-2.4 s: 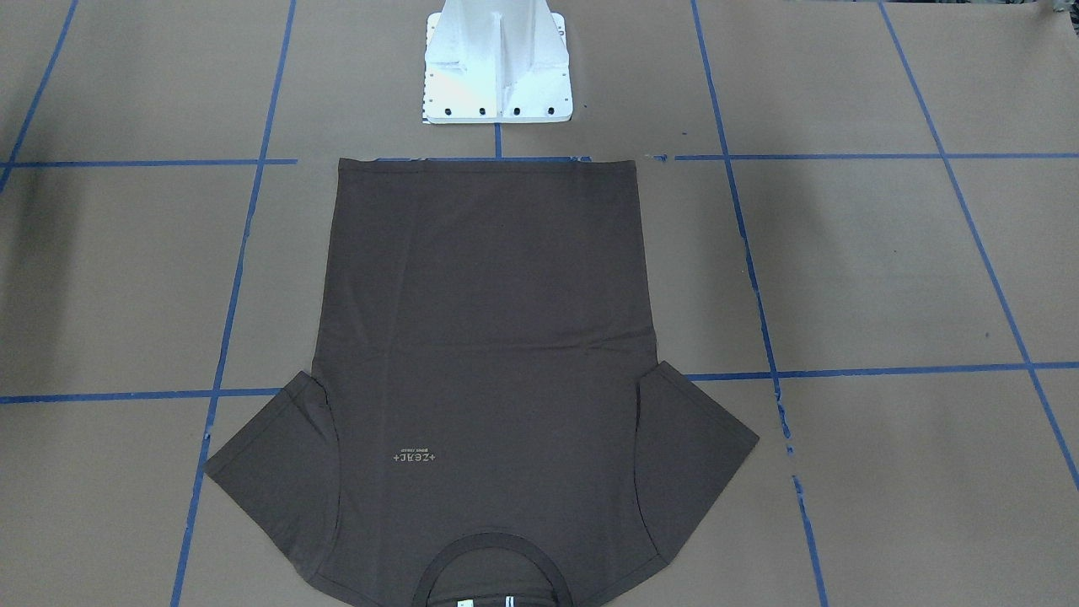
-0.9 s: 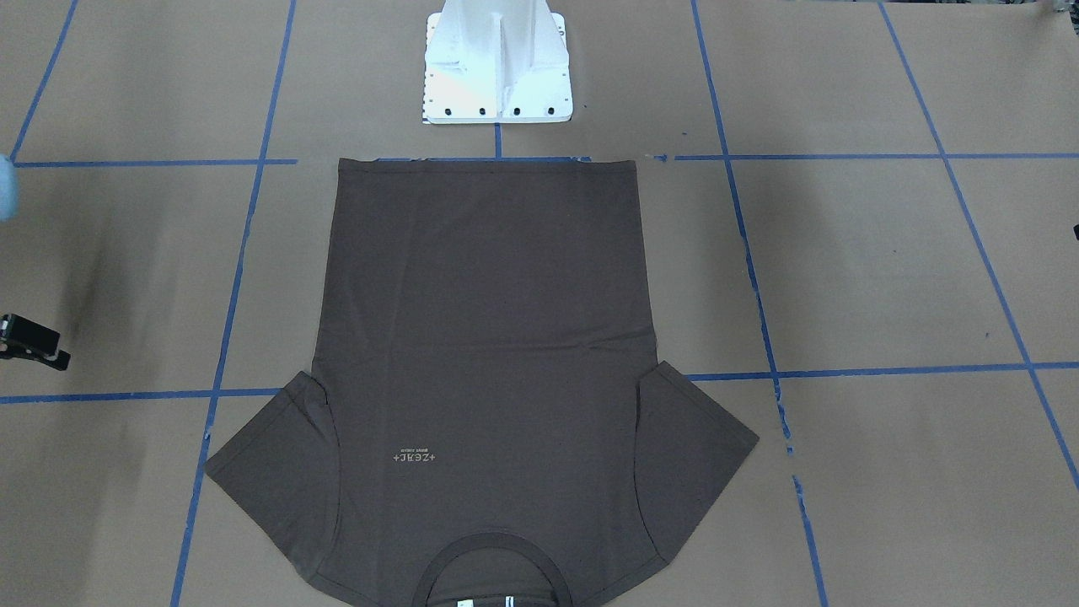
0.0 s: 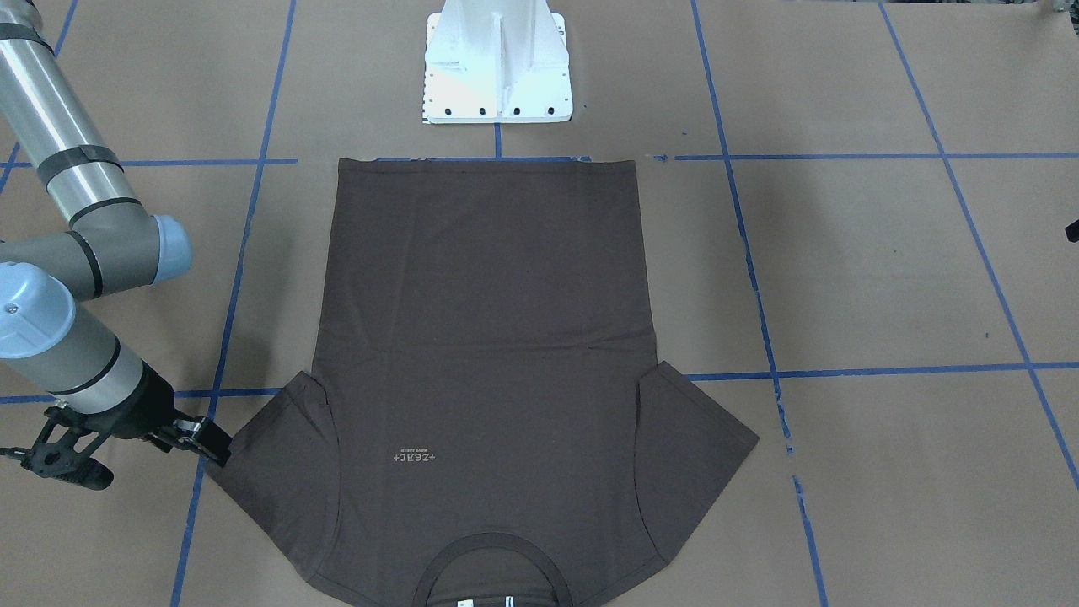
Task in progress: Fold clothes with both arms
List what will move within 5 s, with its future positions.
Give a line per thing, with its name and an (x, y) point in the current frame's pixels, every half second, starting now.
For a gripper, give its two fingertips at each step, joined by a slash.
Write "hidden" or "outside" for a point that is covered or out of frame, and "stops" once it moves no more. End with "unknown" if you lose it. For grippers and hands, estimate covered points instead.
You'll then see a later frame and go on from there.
robot's left gripper: outside/(1071, 238) outside/(1070, 237) outside/(1065, 233) outside/(1064, 233) outside/(1063, 232) outside/(1063, 232) outside/(1028, 241) (907, 290)/(850, 272) (812, 334)/(756, 337) (791, 389)/(741, 402) (787, 430)/(740, 445)
robot's right gripper: (220, 461)/(168, 448) (233, 475)/(189, 463) (225, 475)/(198, 467) (217, 473)/(216, 472) (310, 468)/(309, 468) (353, 483)/(352, 483) (380, 486)/(357, 480) (388, 429)/(330, 422) (282, 352)/(227, 354) (185, 341)/(134, 344) (153, 338)/(104, 340)

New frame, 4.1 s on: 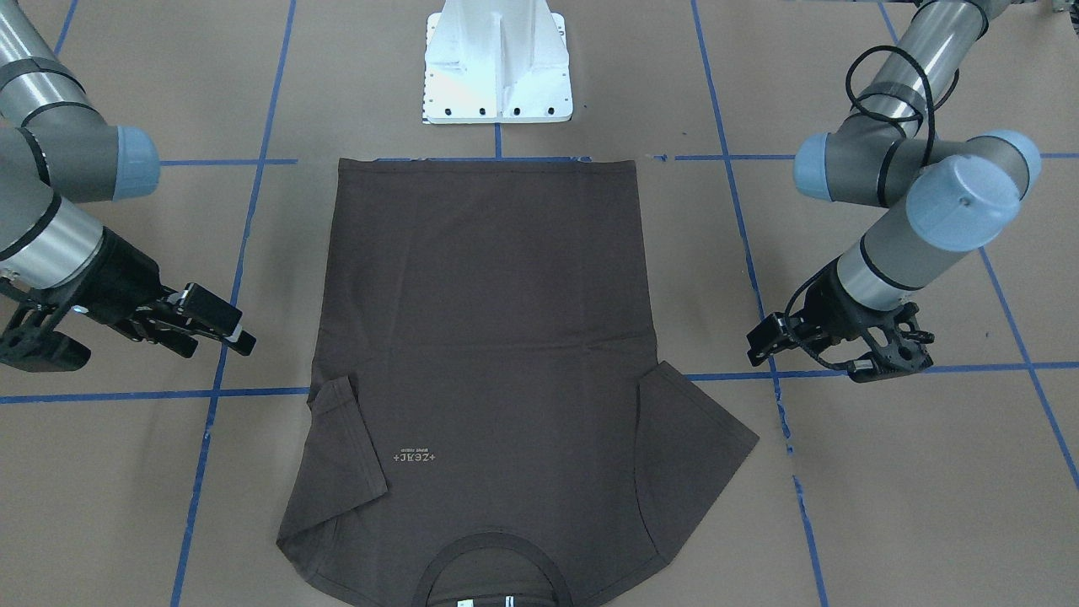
robot's left gripper: (808, 352)/(753, 359) (788, 400)/(739, 414) (786, 436)/(741, 451) (773, 448)/(738, 458) (768, 446)/(734, 455) (769, 443)/(738, 452) (769, 440)/(740, 449) (760, 438)/(736, 445) (731, 434)/(729, 435) (680, 417)/(679, 418) (619, 421)/(617, 421)
robot's right gripper: (251, 348)/(197, 351) (171, 339)/(121, 342) (151, 339)/(103, 341) stops

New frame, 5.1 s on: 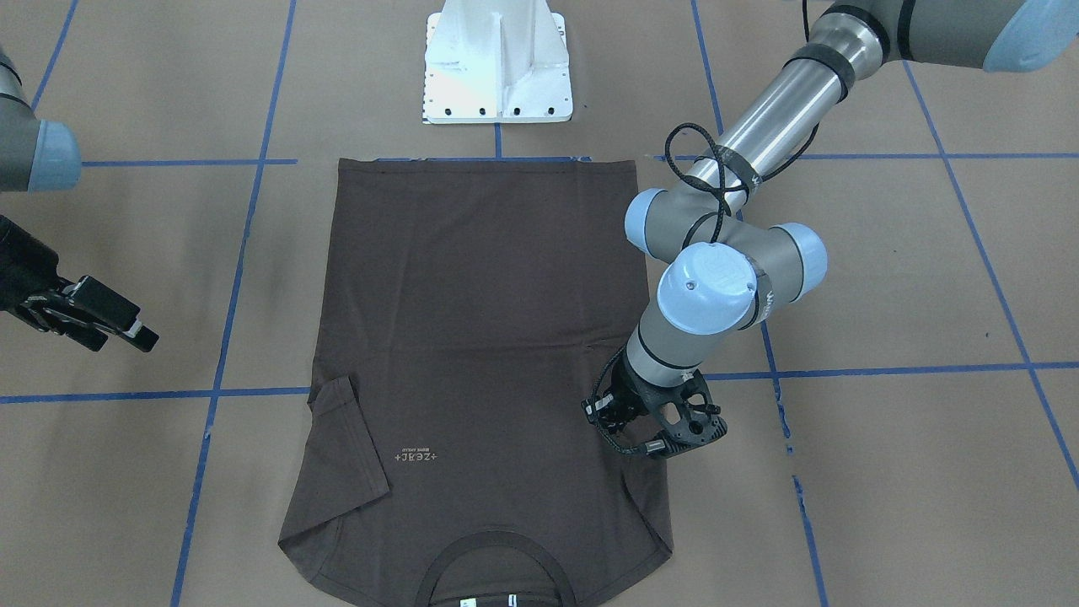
robot's left gripper: (613, 429)/(611, 429) (606, 451)/(603, 452) (603, 403)/(571, 413) (605, 324)/(563, 329) (609, 319)/(568, 323) (612, 319)/(571, 324) (609, 317)/(569, 322) (607, 315)/(567, 320) (603, 311)/(563, 316) (616, 249)/(579, 254) (610, 181)/(575, 190)
robot's right gripper: (149, 345)/(101, 345) (153, 346)/(105, 346) (232, 334)/(188, 329) (372, 259)/(331, 250) (403, 182)/(362, 166) (374, 176)/(337, 156) (368, 170)/(335, 153) (358, 173)/(334, 160) (344, 170)/(343, 169) (348, 157)/(347, 156) (348, 153)/(347, 152)

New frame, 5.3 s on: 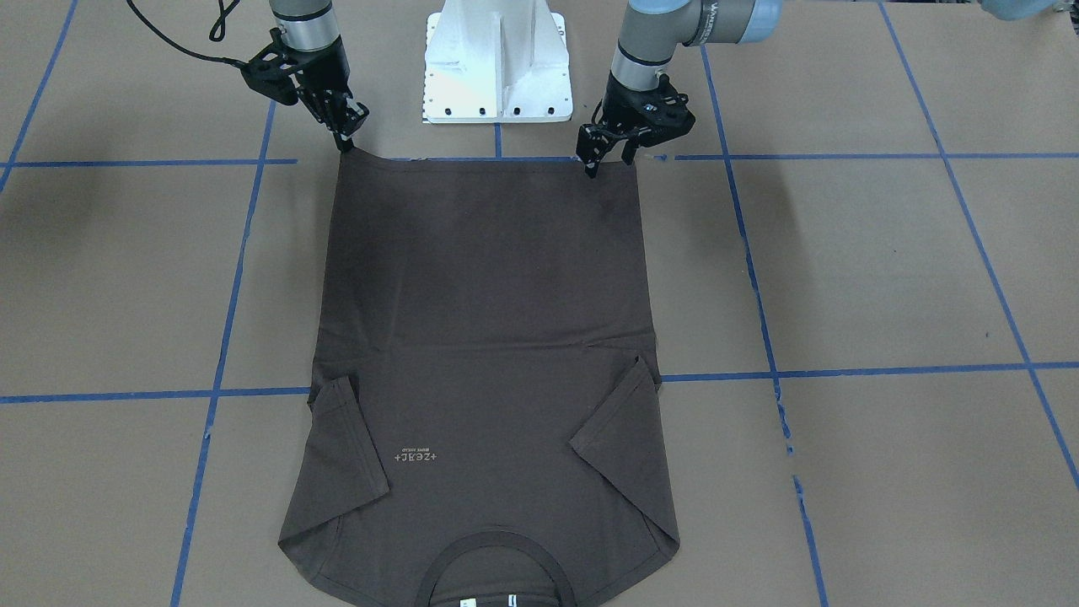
dark brown T-shirt: (484, 391) (484, 391) (484, 391) (484, 391) (484, 391) (484, 391) (484, 391) (484, 381) (480, 361) (470, 324) (468, 355)
robot's left gripper: (623, 166)/(589, 178) (631, 159)/(599, 171) (632, 160)/(603, 172) (631, 164)/(609, 173) (631, 165)/(611, 173) (639, 165)/(619, 174) (631, 168)/(626, 170) (620, 156)/(619, 157) (608, 122)/(607, 123) (595, 76)/(594, 76) (602, 116)/(601, 116)
robot's right gripper: (347, 153)/(347, 152) (348, 153)/(347, 153) (348, 153)/(347, 153) (350, 153)/(349, 152) (351, 153)/(350, 152) (352, 152)/(351, 152) (352, 153)/(351, 152) (351, 153)/(350, 152) (346, 107)/(345, 106) (329, 87)/(328, 87) (329, 170)/(328, 170)

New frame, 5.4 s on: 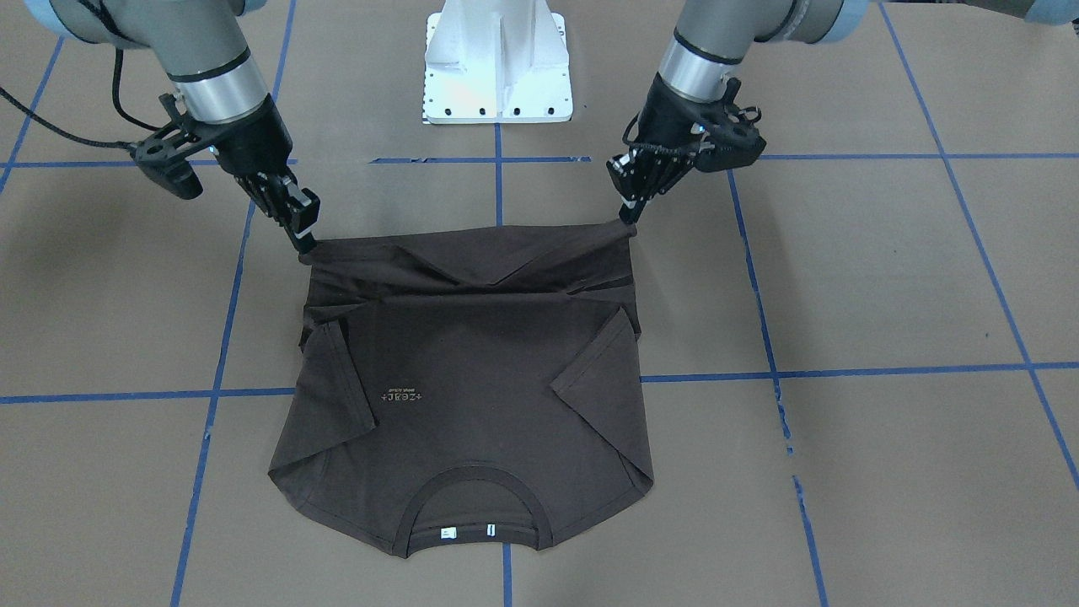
dark brown T-shirt: (467, 386) (468, 395) (468, 403) (469, 412) (468, 414) (467, 414) (467, 415) (467, 415) (467, 415) (467, 415) (451, 386)
robot's left gripper: (626, 225)/(625, 225) (643, 358)/(642, 358) (663, 432)/(662, 432) (672, 459)/(671, 459) (669, 469)/(662, 472) (684, 459)/(651, 470) (699, 444)/(667, 453) (702, 441)/(669, 450) (702, 440)/(669, 449) (700, 440)/(667, 449) (693, 438)/(659, 446)
robot's right gripper: (305, 254)/(304, 253) (269, 382)/(267, 381) (271, 462)/(270, 461) (259, 473)/(258, 472) (267, 473)/(263, 470) (306, 435)/(276, 415) (338, 330)/(309, 308) (333, 327)/(304, 304) (318, 329)/(293, 306) (310, 318)/(305, 314) (307, 285)/(307, 284)

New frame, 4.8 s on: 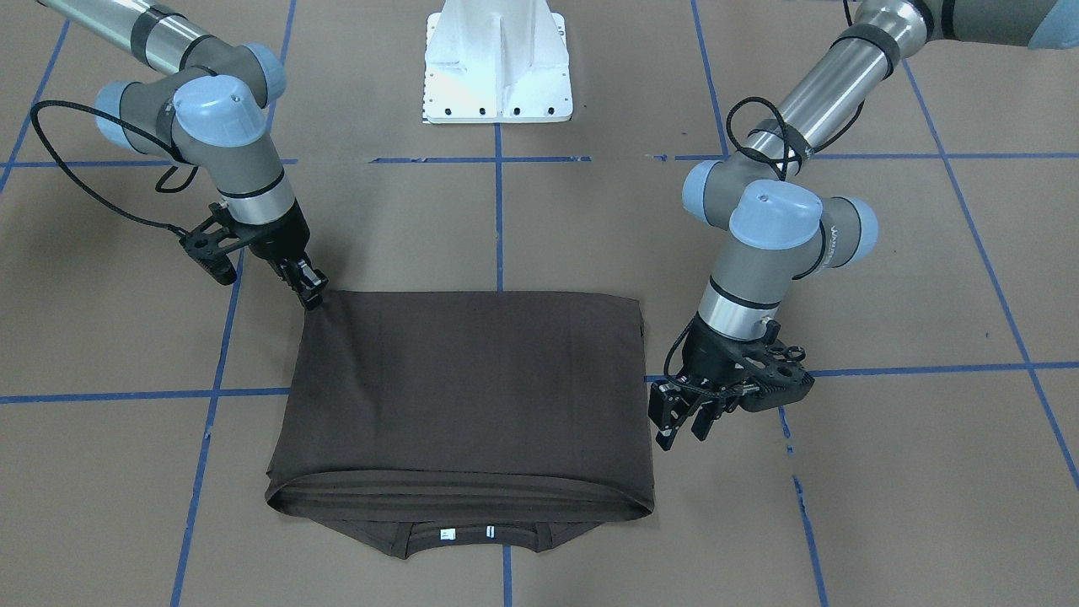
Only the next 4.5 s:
dark brown T-shirt: (467, 415) (421, 329) (388, 266) (390, 260) (392, 254) (393, 250) (393, 250) (396, 253) (432, 289) (472, 330)
robot's left gripper: (696, 440)/(662, 448) (686, 433)/(652, 441) (651, 395)/(616, 400) (615, 297)/(583, 299) (587, 246)/(561, 250) (575, 246)/(553, 249) (572, 256)/(554, 259) (569, 267)/(567, 267) (605, 357)/(604, 358) (602, 449)/(600, 450)
robot's right gripper: (311, 305)/(310, 305) (288, 191)/(288, 190) (333, 75)/(332, 74) (360, 104)/(331, 97) (333, 159)/(292, 147) (322, 179)/(283, 165) (318, 181)/(279, 166) (318, 181)/(279, 166) (329, 179)/(290, 165) (377, 199)/(336, 186)

